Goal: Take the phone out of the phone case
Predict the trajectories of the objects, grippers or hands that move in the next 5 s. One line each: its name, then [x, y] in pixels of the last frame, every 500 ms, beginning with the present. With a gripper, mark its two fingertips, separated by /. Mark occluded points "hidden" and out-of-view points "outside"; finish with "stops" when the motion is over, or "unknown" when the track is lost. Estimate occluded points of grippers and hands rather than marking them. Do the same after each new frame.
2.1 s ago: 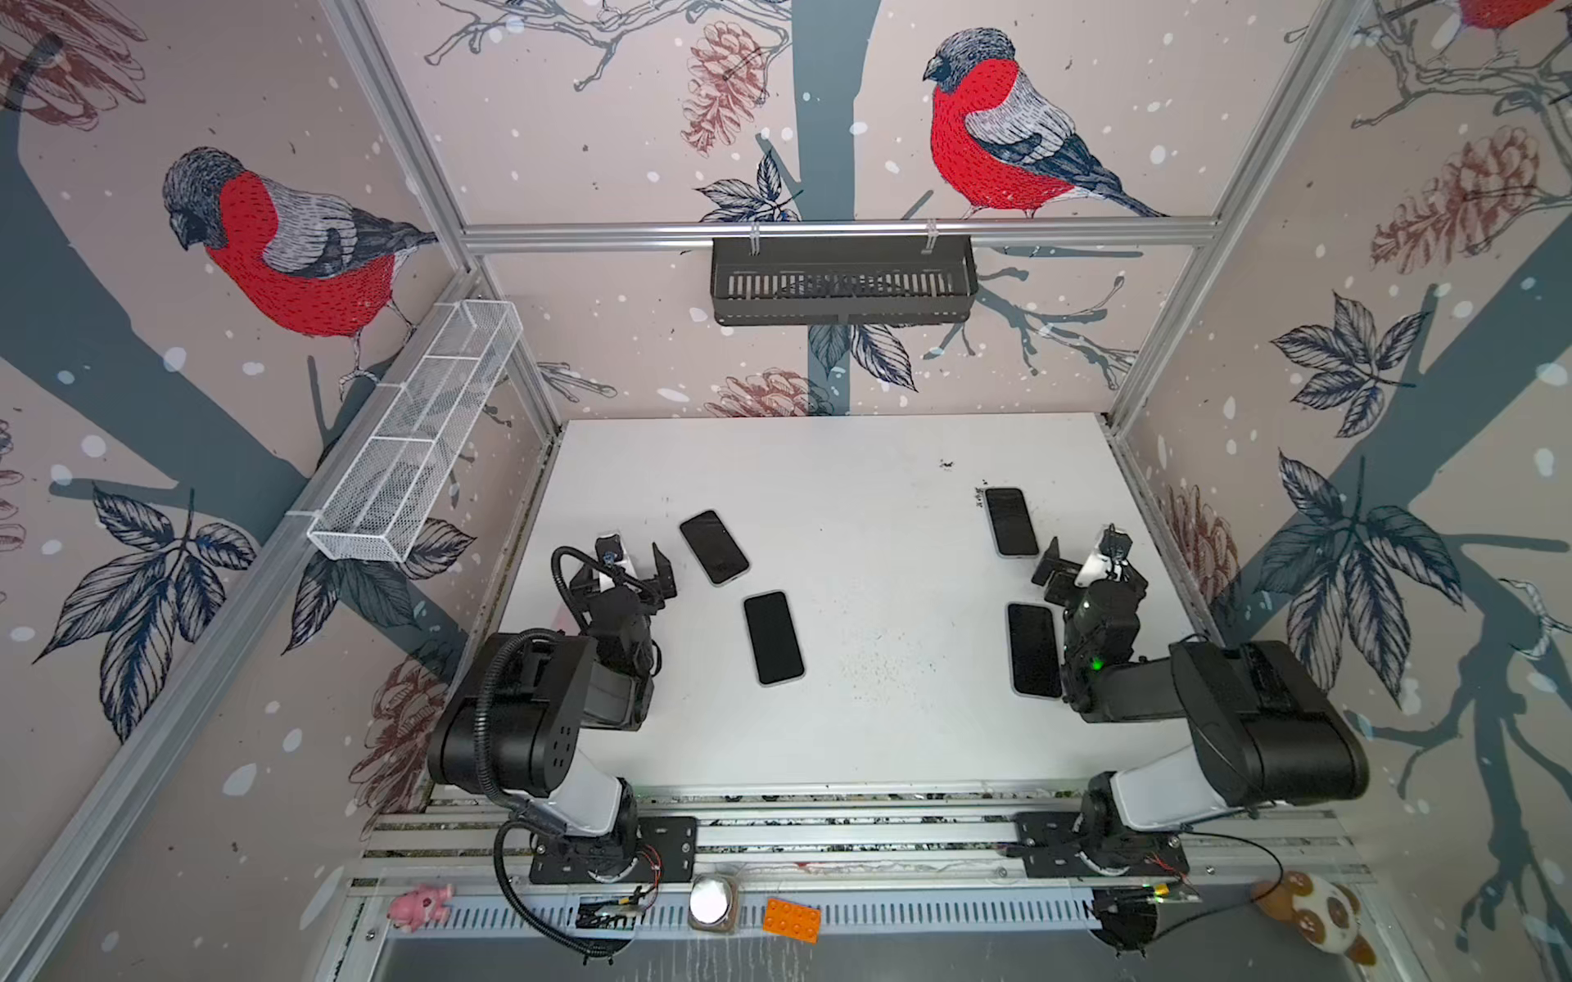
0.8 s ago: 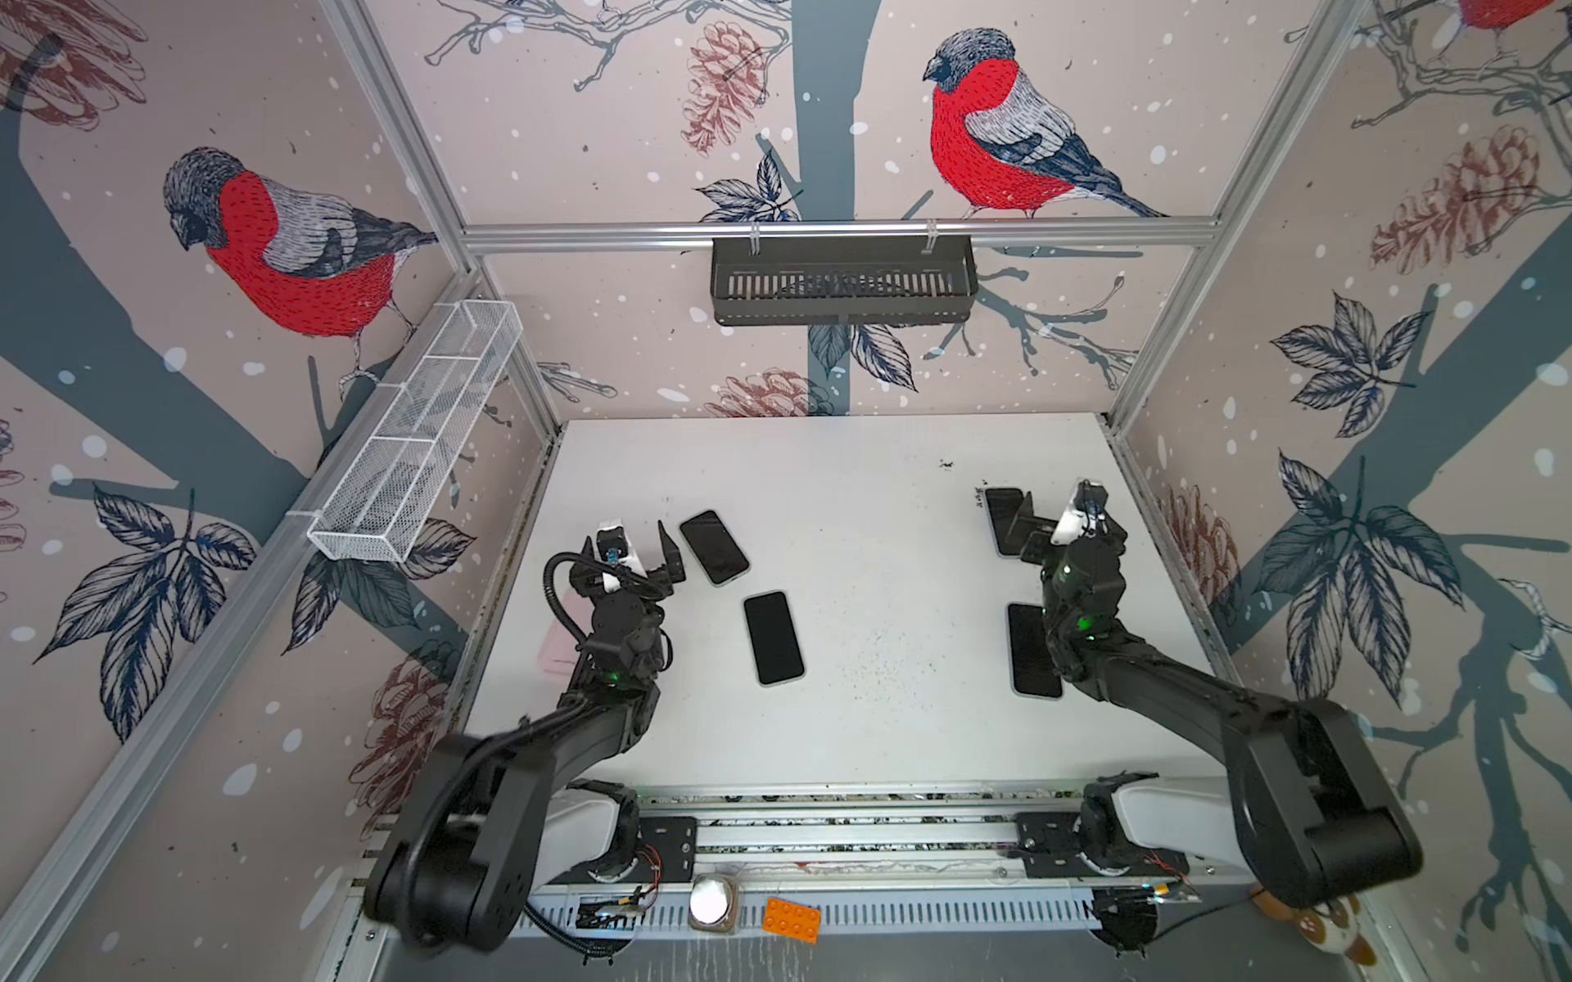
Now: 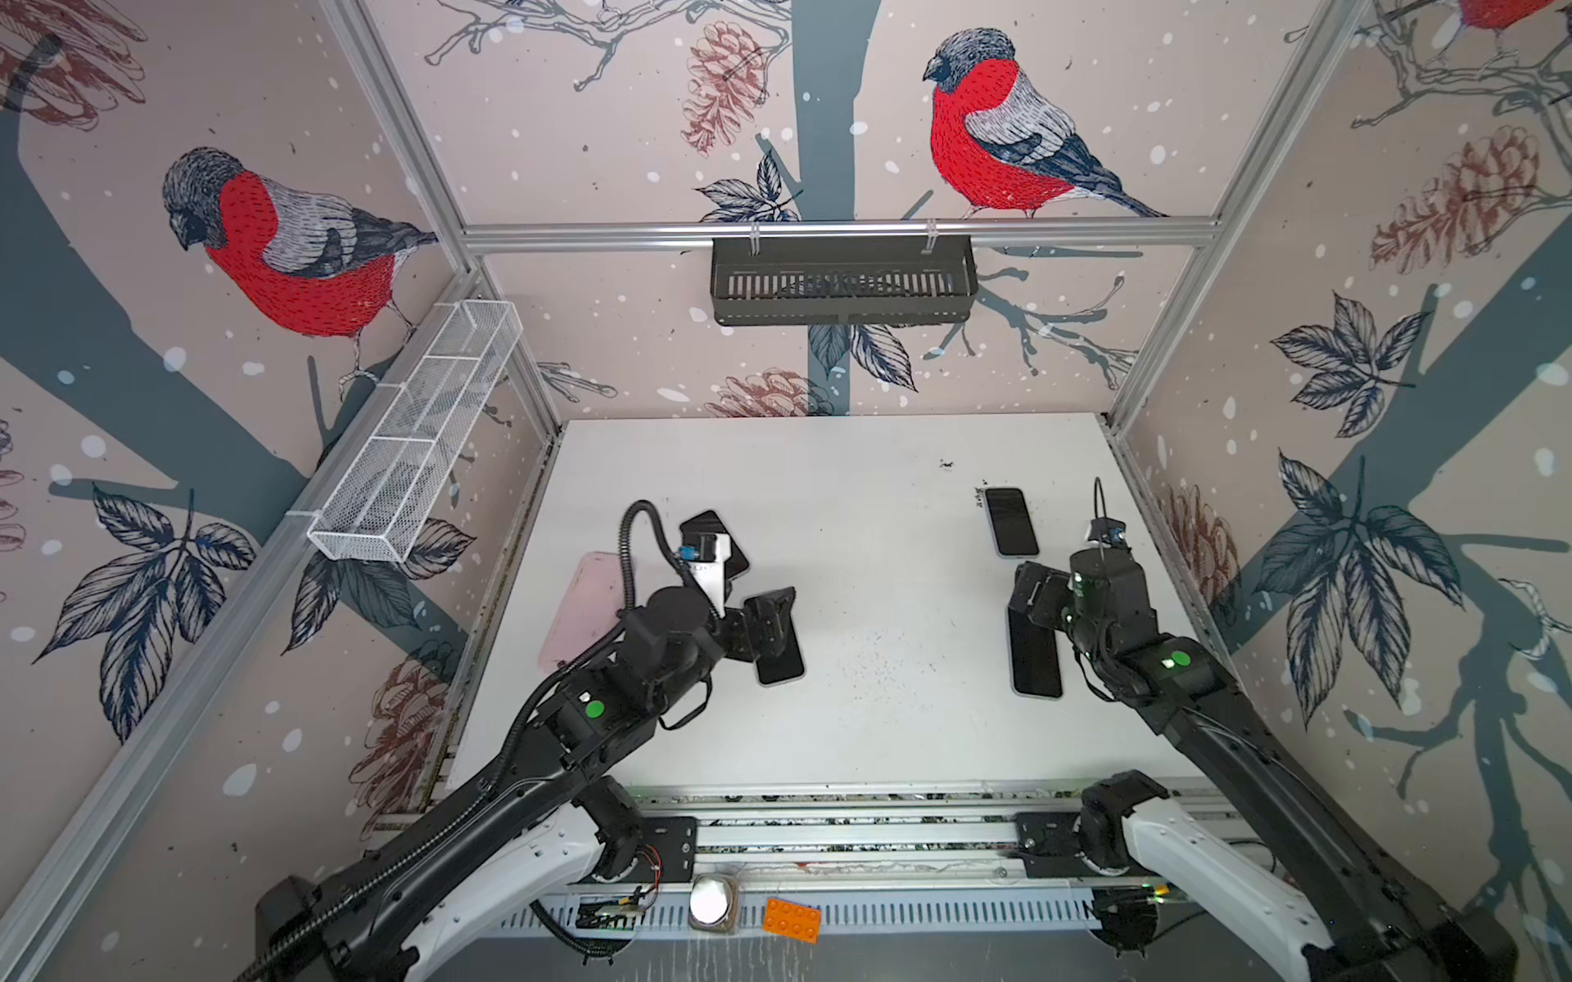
black phone in light case: [1034, 648] [1034, 648] [1034, 648] [1028, 648] [1021, 648] [1017, 649] [1007, 651] [992, 646] [960, 641] [928, 638] [921, 646]
robot's left gripper: [730, 583]/[789, 589] [782, 604]/[844, 617] [786, 605]/[850, 618] [786, 606]/[848, 618] [784, 608]/[846, 620] [780, 607]/[842, 618] [790, 617]/[850, 628] [816, 616]/[872, 624] [841, 616]/[888, 620] [878, 622]/[912, 626] [882, 623]/[905, 623]
robot's right gripper: [1019, 570]/[1085, 589] [1025, 610]/[1084, 640] [1017, 636]/[1073, 668] [992, 634]/[1048, 658] [991, 640]/[1045, 659] [993, 643]/[1039, 657] [983, 648]/[1027, 660] [972, 644]/[1016, 652] [938, 644]/[979, 643] [911, 651]/[948, 638] [902, 659]/[939, 642]

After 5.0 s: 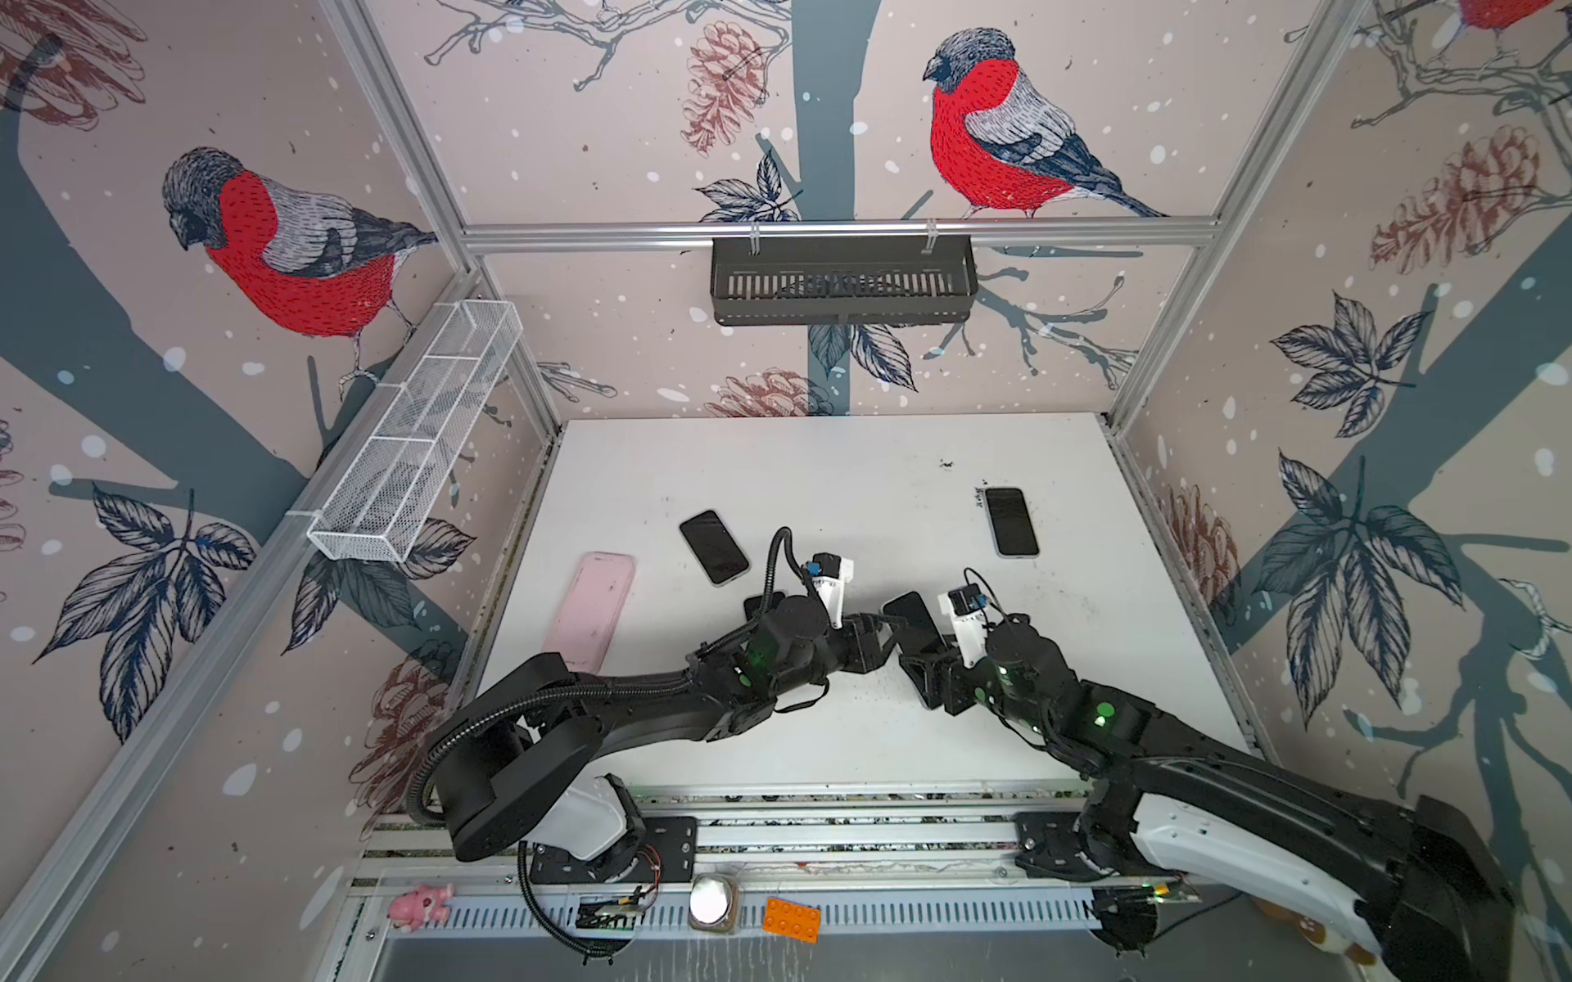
black phone in light case: [921, 646] [916, 648] [910, 642] [884, 618] [843, 572] stops
robot's left gripper: [882, 623]/[905, 623] [883, 624]/[897, 623] [893, 623]/[897, 622] [850, 597]/[855, 595] [805, 563]/[808, 561] [802, 567]/[802, 564] [810, 573]/[809, 569] stops
robot's right gripper: [902, 659]/[939, 642] [898, 662]/[933, 643] [897, 664]/[933, 644] [897, 643]/[943, 623] [915, 626]/[941, 619] [939, 618]/[944, 616] [920, 613]/[921, 610] [896, 612]/[895, 608] stops

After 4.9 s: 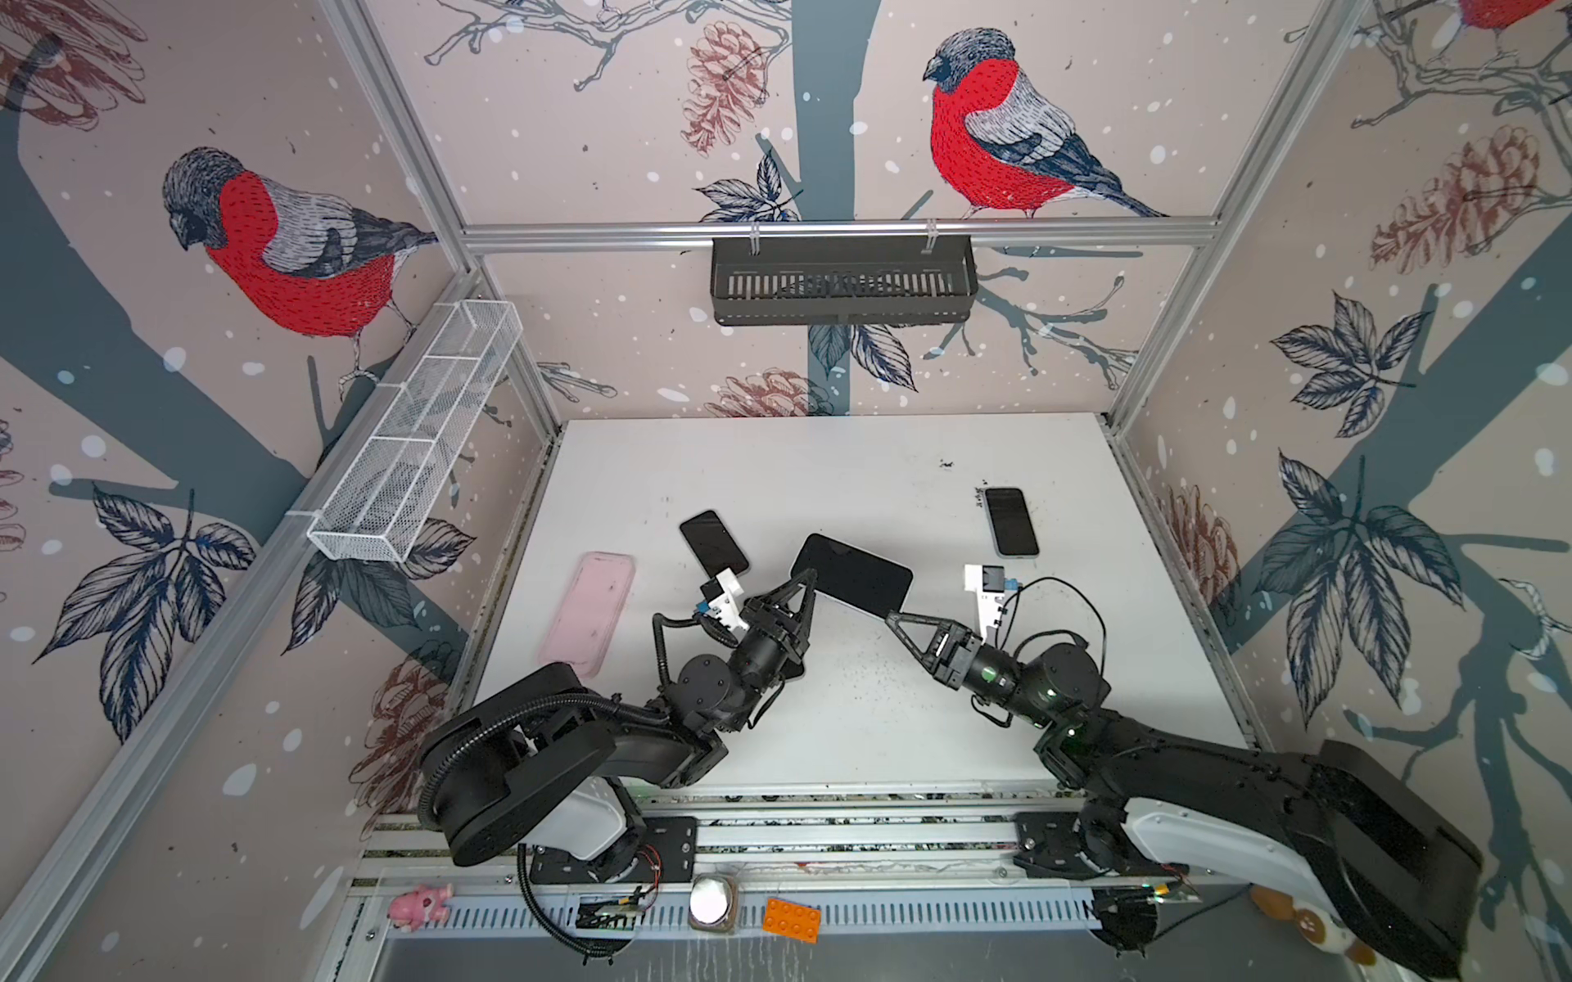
robot's left gripper: [815, 576]/[814, 573] [822, 571]/[822, 568] [829, 567]/[828, 564] [827, 565]/[826, 561] [816, 559]/[815, 556] [810, 560]/[809, 556] [813, 557]/[812, 554] [813, 560]/[813, 557] [814, 561]/[813, 558] [819, 548]/[819, 545] [829, 545]/[830, 541]
robot's right gripper: [887, 619]/[887, 618] [897, 625]/[898, 622] [903, 624]/[905, 620] [901, 617]/[904, 613] [906, 608]/[925, 592] [901, 637]/[910, 607] [891, 625]/[896, 604] [887, 617]/[890, 603] [884, 614]/[885, 608] [885, 605]/[887, 601] [898, 589]/[902, 583]

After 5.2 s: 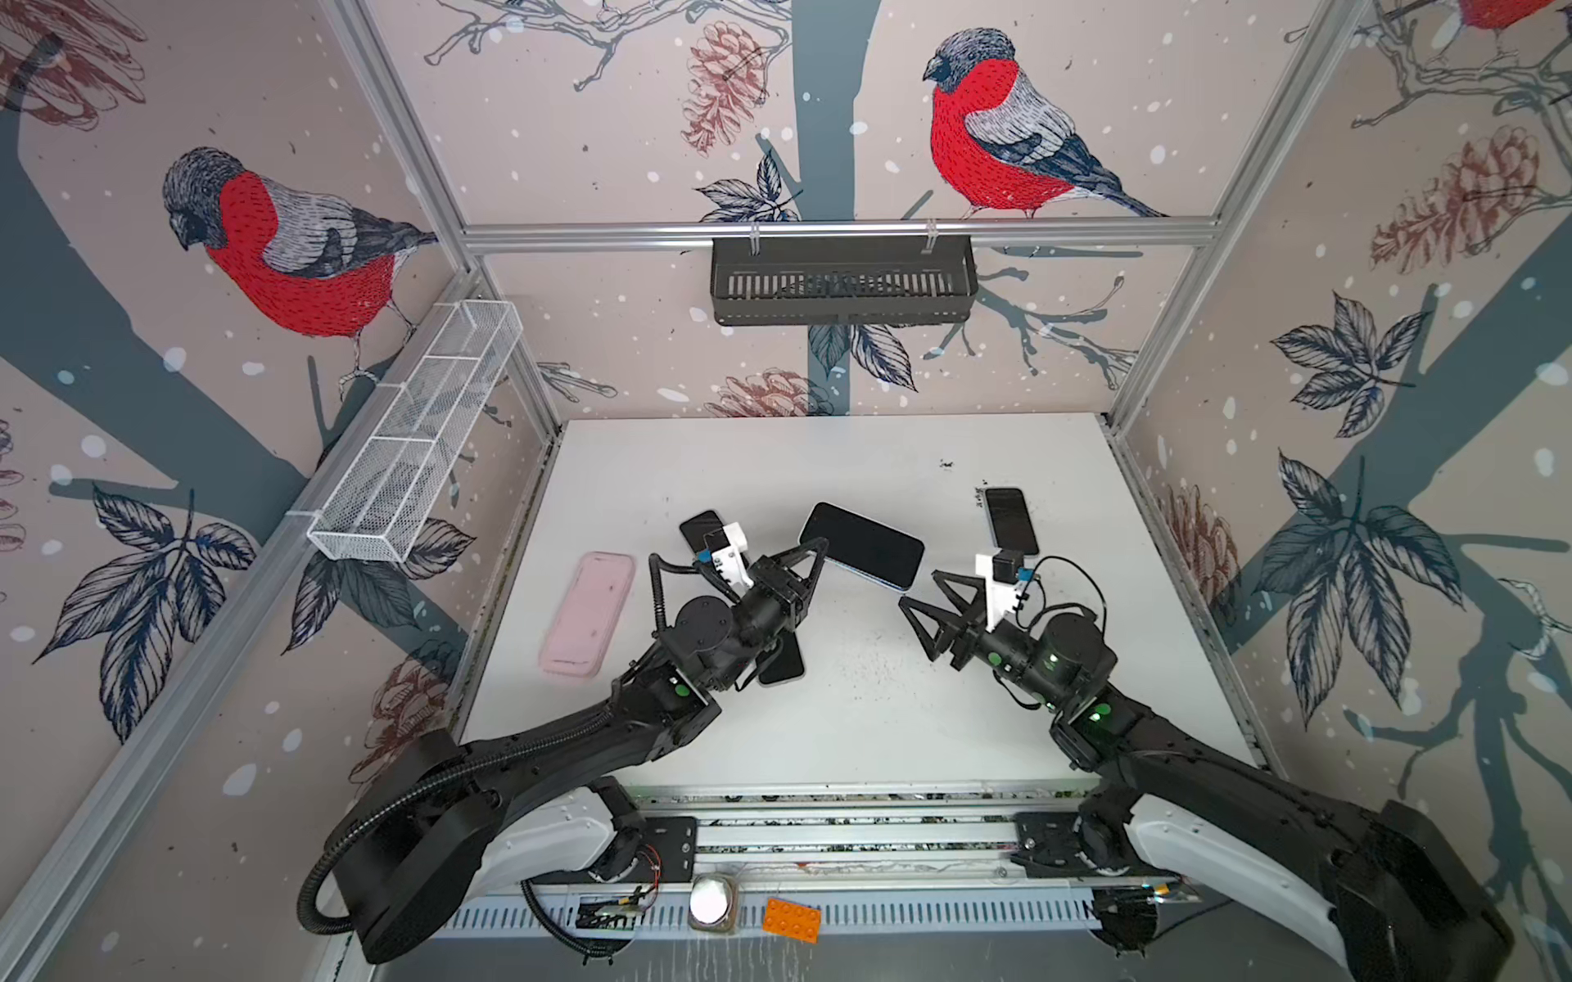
black phone in light case: [862, 545] [861, 553] [863, 559] [869, 562] [869, 562] [867, 562] [867, 559] [867, 557] [870, 552] [882, 531] [899, 497]
robot's left gripper: [824, 544]/[824, 541] [817, 546]/[817, 543] [828, 552]/[829, 549] [831, 555]/[832, 552] [831, 556]/[831, 553] [831, 556]/[831, 553] [828, 554]/[828, 552] [829, 552]/[828, 549] [830, 553]/[830, 550] [846, 524]/[844, 522] [867, 496]/[866, 494]
robot's right gripper: [901, 600]/[932, 576] [972, 554]/[990, 560] [939, 555]/[942, 559] [930, 556]/[931, 560] [926, 561]/[927, 563] [927, 560]/[926, 562] [937, 552]/[934, 554] [931, 553]/[927, 557] [926, 553]/[923, 556] [940, 519]/[936, 521] [962, 492]/[957, 494]

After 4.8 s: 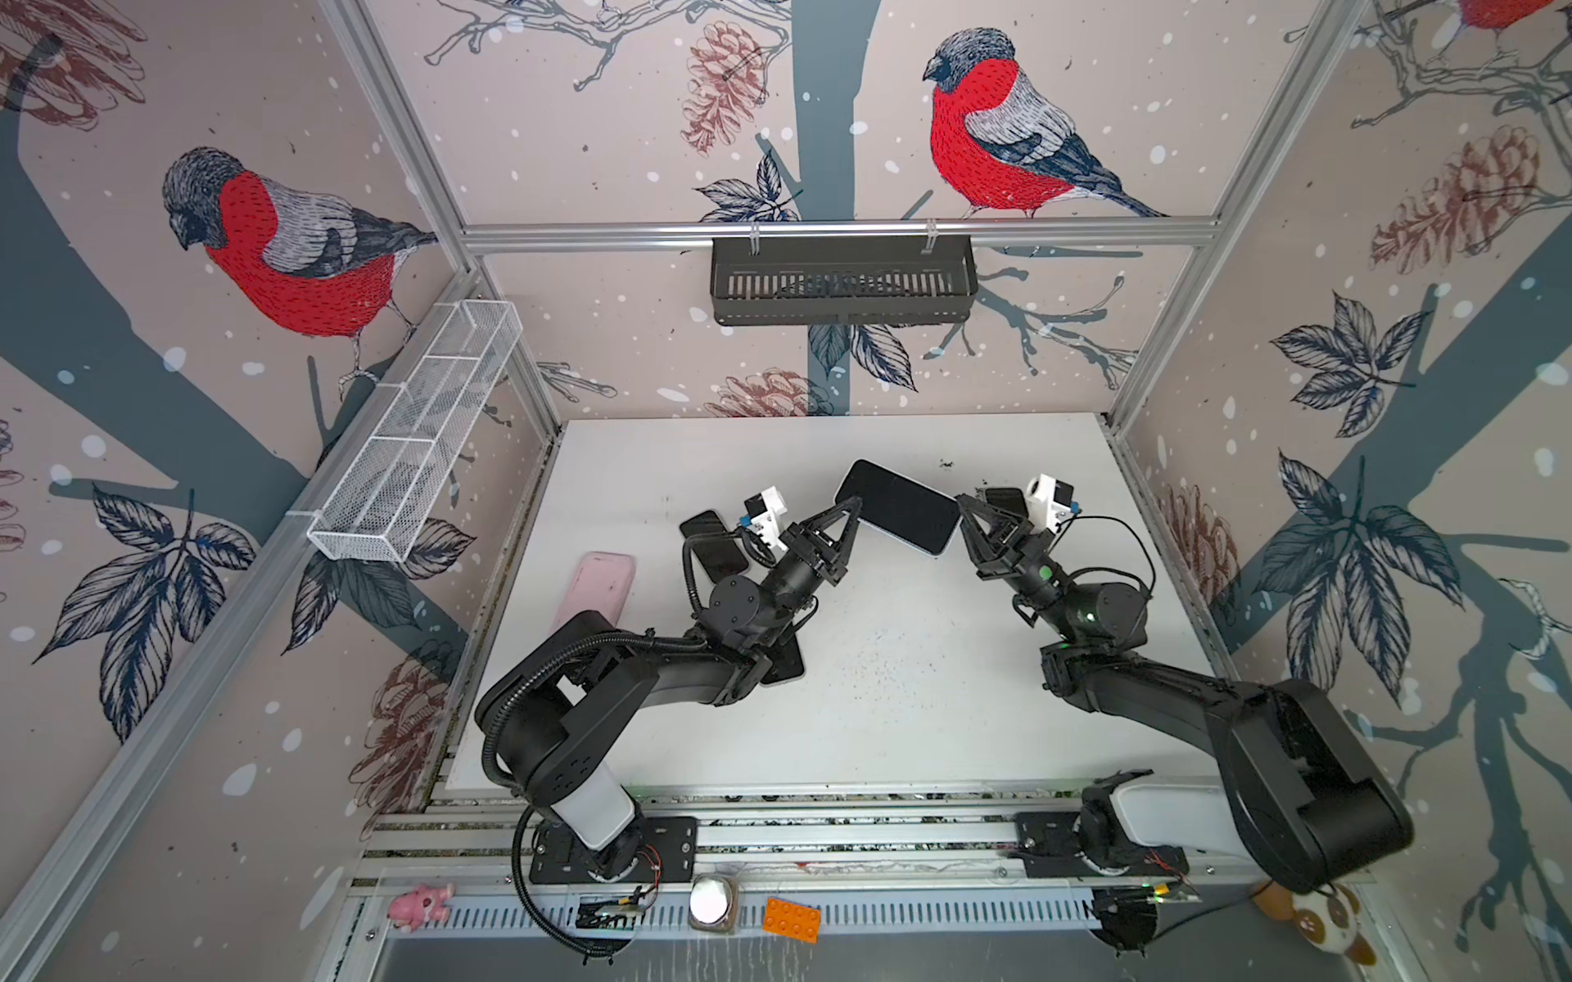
black phone in light case: [897, 506] [904, 484] [909, 464] [913, 448] [916, 432] [921, 417] [921, 403] [911, 398] [914, 383] [909, 416] [909, 448]
robot's left gripper: [862, 505]/[860, 502] [869, 485]/[868, 482] [876, 466]/[874, 463] [878, 456]/[876, 454] [883, 443]/[880, 441] [887, 430]/[884, 428] [889, 420]/[886, 418] [880, 414]/[876, 412] [881, 399]/[877, 397] [878, 417]/[875, 415] [857, 439]/[854, 437]
robot's right gripper: [957, 501]/[952, 503] [963, 478]/[957, 481] [970, 447]/[962, 451] [973, 435]/[964, 439] [977, 409]/[964, 414] [982, 394]/[968, 398] [977, 372]/[961, 377] [968, 366]/[960, 369] [956, 374]/[950, 376] [950, 392]/[932, 401] [1037, 441]/[1011, 464]

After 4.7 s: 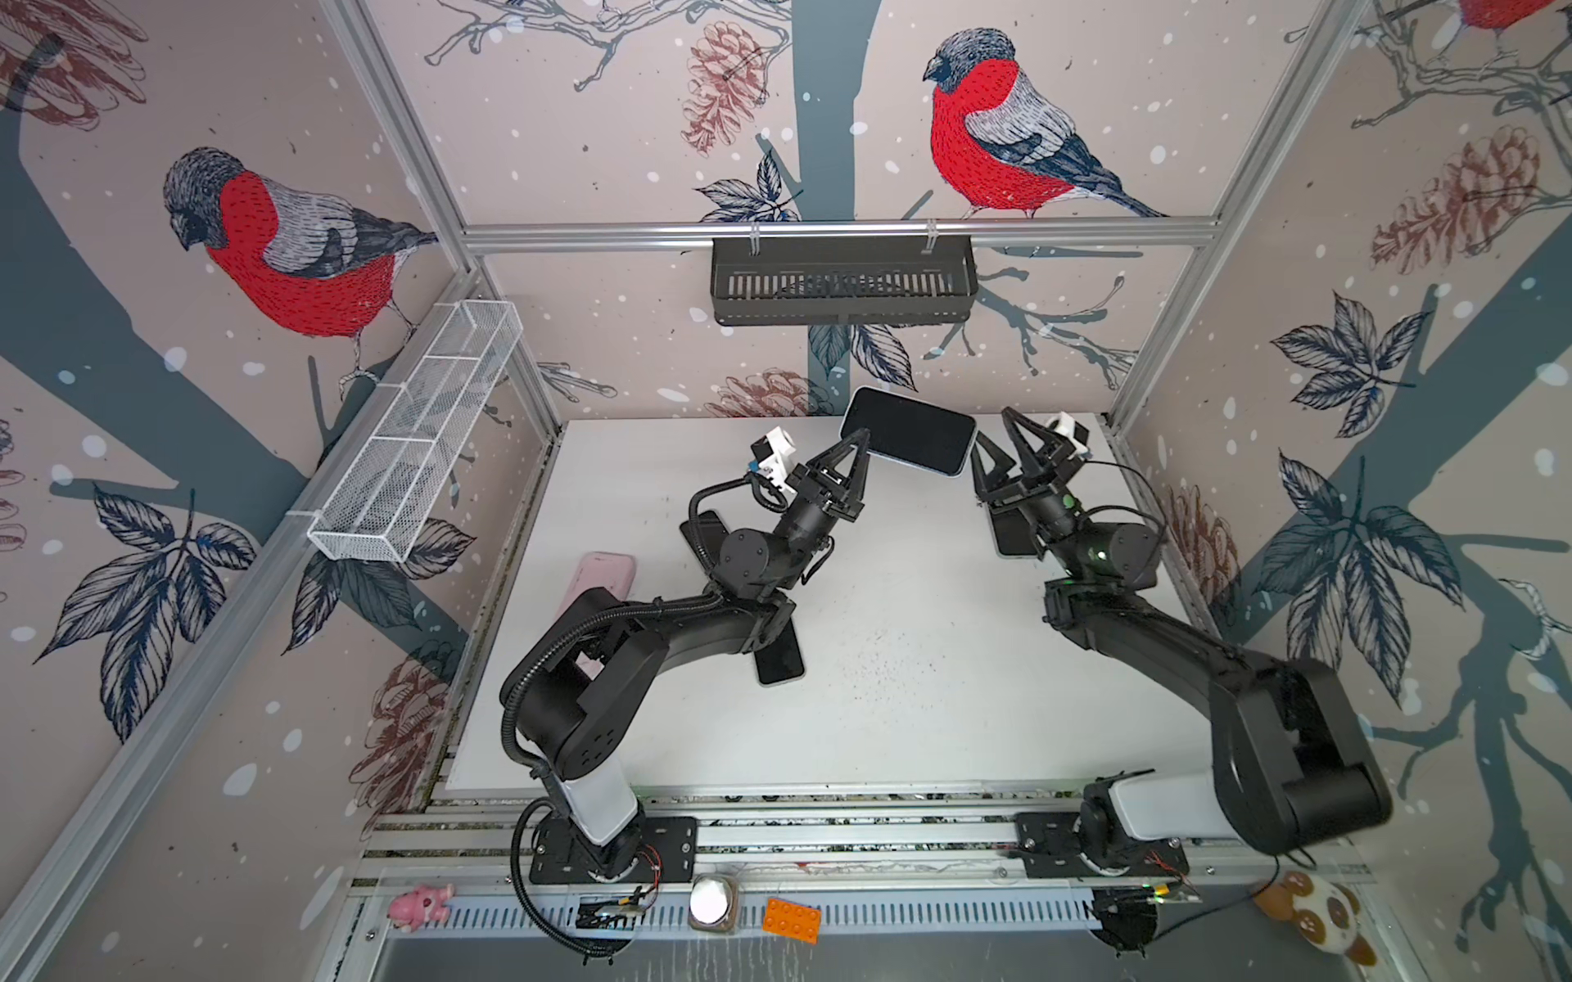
black phone in light case: [906, 432] [911, 462] [917, 481] [925, 497] [933, 509] [942, 516] [942, 535] [941, 554] [944, 564] [947, 572] [950, 581]
robot's left gripper: [868, 433]/[865, 431] [867, 453]/[866, 450] [880, 481]/[879, 478] [886, 490]/[885, 487] [898, 496]/[897, 493] [905, 501]/[905, 498] [909, 517]/[912, 508] [899, 533]/[915, 508] [879, 527]/[909, 509] [938, 544]/[983, 564] [952, 577]/[987, 604]
robot's right gripper: [1002, 411]/[967, 429] [1026, 468]/[1016, 486] [997, 518]/[996, 526] [985, 531]/[983, 538] [978, 535]/[977, 541] [978, 542]/[978, 543] [979, 557]/[979, 559] [977, 574]/[977, 576] [978, 586]/[978, 588] [979, 596]/[979, 598] [980, 598]/[980, 600]

